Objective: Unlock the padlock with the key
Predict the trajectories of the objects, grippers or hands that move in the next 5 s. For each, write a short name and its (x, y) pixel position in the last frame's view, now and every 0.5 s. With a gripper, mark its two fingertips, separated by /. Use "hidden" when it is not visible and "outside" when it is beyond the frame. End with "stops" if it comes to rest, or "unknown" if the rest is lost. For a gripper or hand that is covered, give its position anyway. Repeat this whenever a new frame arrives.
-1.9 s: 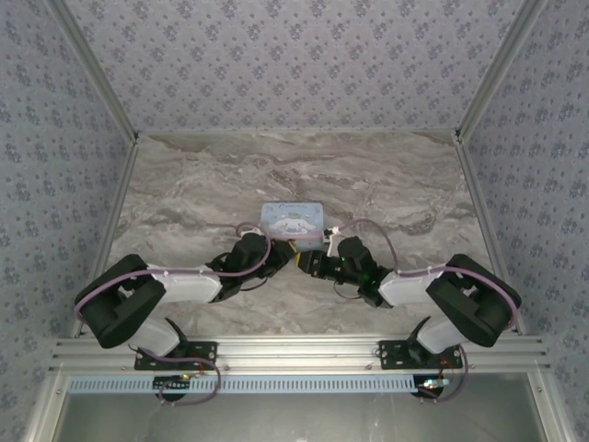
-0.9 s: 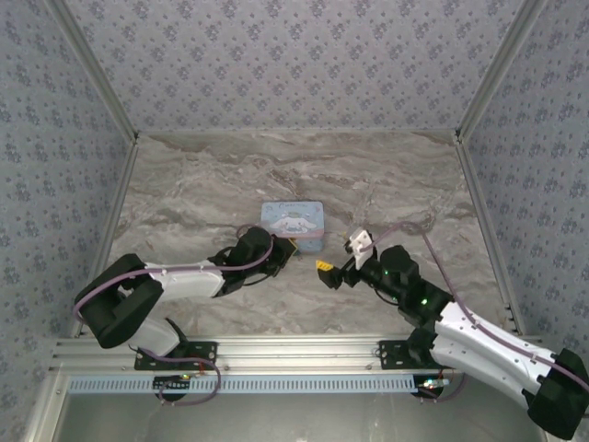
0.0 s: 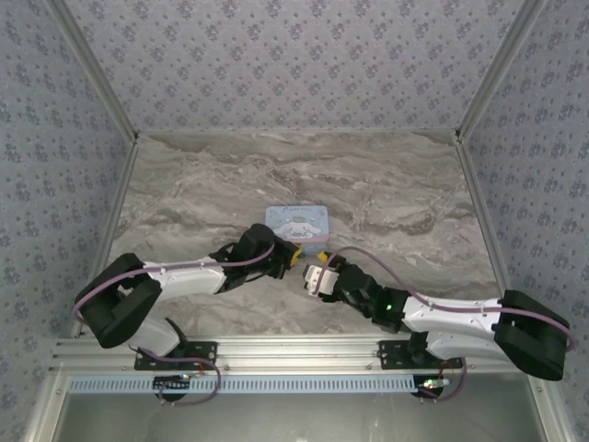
light blue cartoon tin box: (297, 230) (297, 231) (297, 231) (299, 230) (299, 229) (301, 228) (304, 226) (308, 225) stops
small silver key: (298, 262) hidden hidden hidden hidden (306, 260) (317, 257) (328, 255) (315, 264) stops
robot's left gripper: (298, 253)/(299, 252) (298, 255)/(299, 254) (297, 256)/(298, 254) (299, 255)/(300, 254) (299, 255)/(300, 253) (297, 259)/(300, 249) (278, 252)/(286, 235) (266, 242)/(278, 227) (264, 241)/(276, 226) (259, 237)/(275, 225) (258, 239)/(283, 227)
robot's right gripper: (312, 274)/(319, 257) (305, 264)/(310, 254) (304, 261)/(304, 260) (305, 260)/(305, 259) (306, 259)/(306, 259) (311, 258)/(311, 258) (319, 258)/(319, 258) (328, 256)/(328, 256) (325, 266)/(329, 269) (327, 256)/(344, 264) (320, 251)/(339, 255)

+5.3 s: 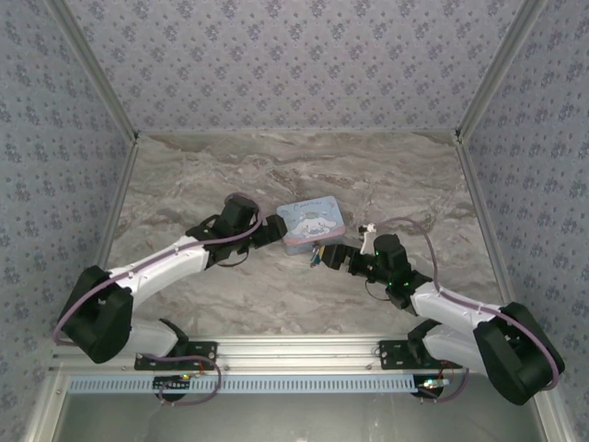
robot's left gripper: (256, 239)/(282, 228) (259, 240)/(284, 229) (265, 237)/(289, 225) (269, 242)/(292, 229) stops
robot's right gripper: (321, 251)/(341, 255) (322, 254)/(342, 258) (320, 257)/(342, 261) (318, 257)/(339, 260) (315, 251)/(333, 254) (312, 249)/(329, 250) (306, 249)/(322, 249) (302, 251)/(315, 250) (304, 251)/(314, 251) (308, 253)/(314, 253) (312, 254)/(312, 254)

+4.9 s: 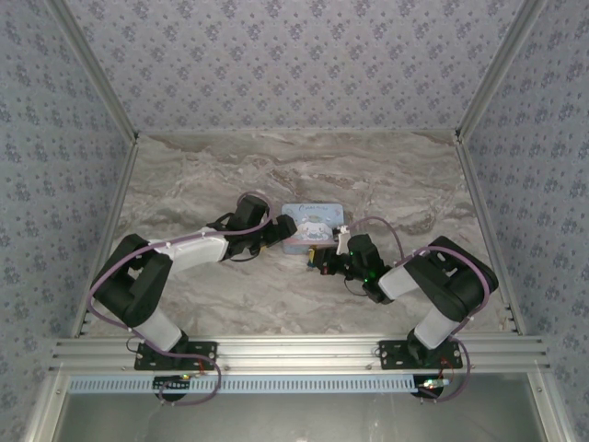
small blue padlock: (312, 261) (316, 260) (324, 253) (329, 245) (333, 242) (334, 253) (329, 270) (323, 291) stops
small silver key: (309, 269) (314, 269) (321, 262) (325, 254) (329, 250) (332, 261) (328, 280) (323, 301) (327, 305) stops
robot's left gripper: (269, 242)/(292, 229) (269, 242)/(292, 229) (271, 243)/(295, 230) (274, 243)/(297, 231) (274, 243)/(297, 230) (268, 230)/(289, 215) (253, 223)/(275, 209) stops
robot's right gripper: (311, 254)/(312, 254) (317, 253)/(318, 253) (325, 246)/(326, 246) (333, 237)/(333, 237) (337, 233)/(337, 233) (343, 235)/(343, 235) (327, 265)/(328, 265) (321, 287)/(321, 287) (324, 291)/(325, 291) (323, 287)/(324, 287) (322, 284)/(329, 284)

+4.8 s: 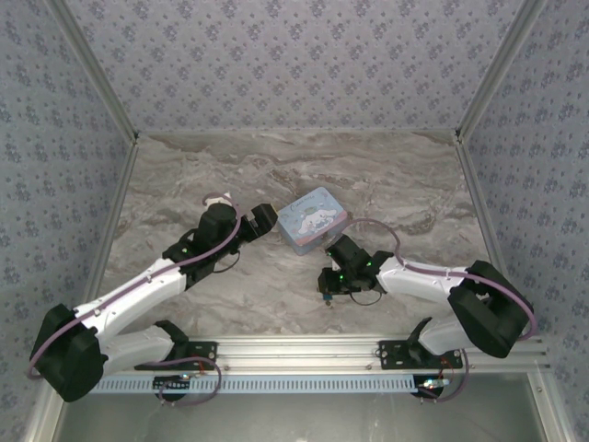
robot's left gripper: (249, 225)/(272, 211) (249, 226)/(272, 212) (248, 227)/(271, 213) (225, 223)/(252, 210) (190, 206)/(224, 199) (177, 205)/(211, 199) (172, 208)/(207, 202) (173, 216)/(208, 215) (186, 214)/(219, 217) (181, 215)/(214, 218) (178, 220)/(210, 223)
robot's right gripper: (322, 286)/(327, 286) (324, 277)/(334, 277) (344, 248)/(371, 249) (379, 229)/(411, 234) (401, 223)/(434, 229) (400, 222)/(431, 228) (393, 212)/(423, 215) stops

